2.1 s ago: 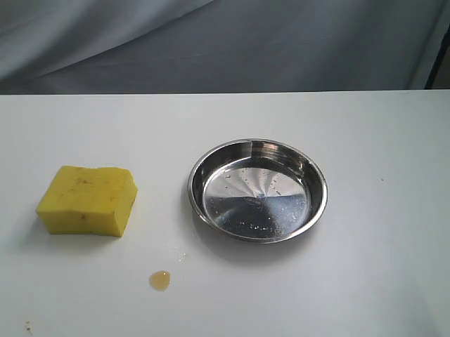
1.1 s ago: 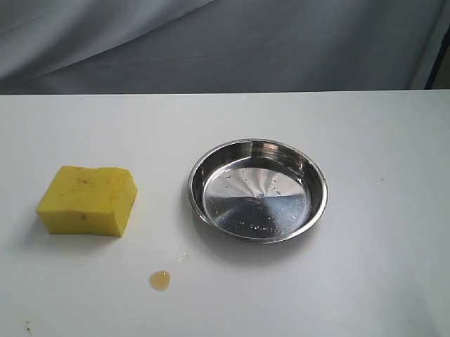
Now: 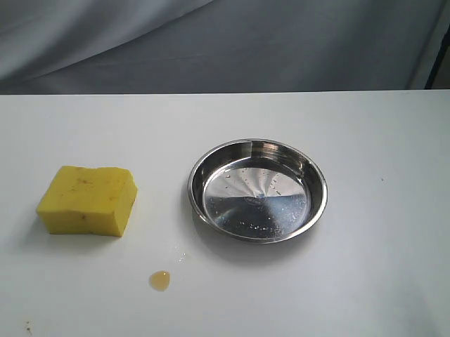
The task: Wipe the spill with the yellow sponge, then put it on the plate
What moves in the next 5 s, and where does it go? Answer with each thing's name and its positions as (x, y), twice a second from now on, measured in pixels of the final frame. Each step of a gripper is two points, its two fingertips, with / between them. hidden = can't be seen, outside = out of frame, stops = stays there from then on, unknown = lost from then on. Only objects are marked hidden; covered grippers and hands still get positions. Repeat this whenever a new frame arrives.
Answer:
robot's left gripper: outside outside outside outside outside outside outside (11, 51)/(12, 51) (18, 64)/(18, 64) (30, 89)/(30, 89) (63, 99)/(63, 99)

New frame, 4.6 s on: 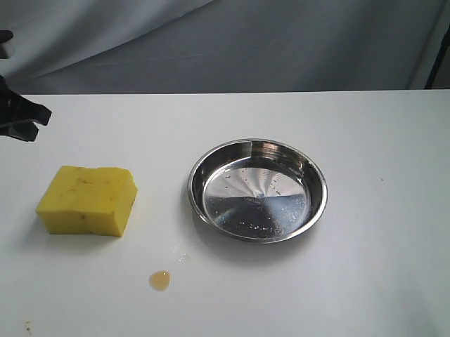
yellow sponge: (88, 201) (88, 201) (88, 201) (88, 201) (88, 201) (88, 201) (88, 201) (88, 201) (84, 202) (68, 202) (81, 205)
robot's left gripper: (33, 93)/(33, 93) (67, 100)/(68, 100) (65, 101)/(65, 102) (55, 106)/(55, 106) (47, 123)/(70, 135) (41, 110)/(86, 128) (40, 106)/(86, 124) (37, 123)/(86, 133) (62, 163)/(88, 165) (50, 160)/(58, 162) (66, 156)/(71, 159)

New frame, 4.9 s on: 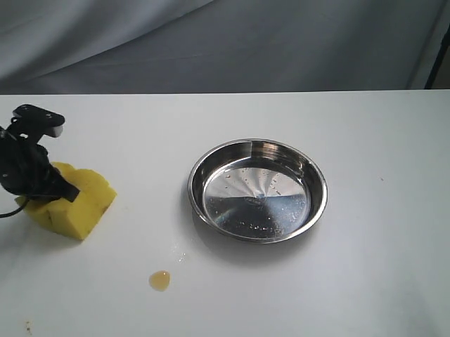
yellow sponge: (69, 200) (129, 223) (162, 274) (167, 279) (94, 238) (134, 262) (186, 310) (131, 258) (100, 184) (97, 181) (104, 198)
robot's left gripper: (51, 159)/(57, 162) (119, 183)/(121, 188) (150, 231)/(151, 238) (159, 240)/(159, 247) (87, 196)/(89, 201) (119, 216)/(121, 222) (193, 295)/(191, 303) (137, 208)/(139, 212) (83, 162)/(87, 163) (70, 128)/(74, 127) (95, 174)/(97, 171)

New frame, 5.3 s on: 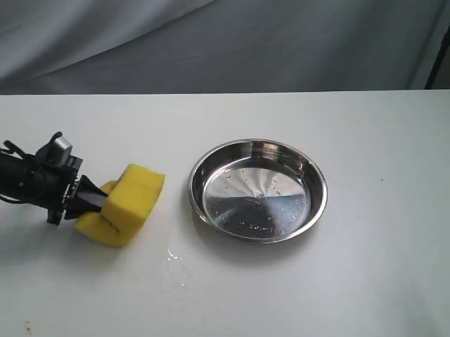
yellow sponge: (122, 206) (155, 250) (189, 293) (157, 271) (113, 228) (80, 194) (95, 183) (128, 198) (152, 221) (164, 249) (155, 283)
robot's left gripper: (109, 180)/(111, 177) (147, 229)/(149, 228) (169, 265)/(171, 265) (155, 257)/(157, 257) (100, 199)/(103, 199) (74, 169)/(77, 168) (77, 161)/(80, 161) (131, 176)/(134, 178) (139, 192)/(141, 194) (158, 222)/(160, 224) (149, 273)/(151, 274)

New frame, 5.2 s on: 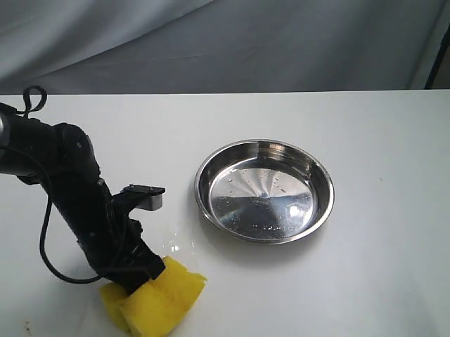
yellow sponge: (152, 297) (139, 281) (30, 226) (27, 211) (112, 192) (193, 159) (255, 170) (263, 191) (249, 186) stops
robot's left gripper: (135, 269)/(138, 270) (116, 260)/(121, 259) (43, 219)/(48, 218) (11, 171)/(15, 173) (95, 161)/(98, 162) (154, 106)/(156, 106) (244, 127)/(247, 129) (232, 117)/(269, 152) (217, 42)/(267, 77) outside outside

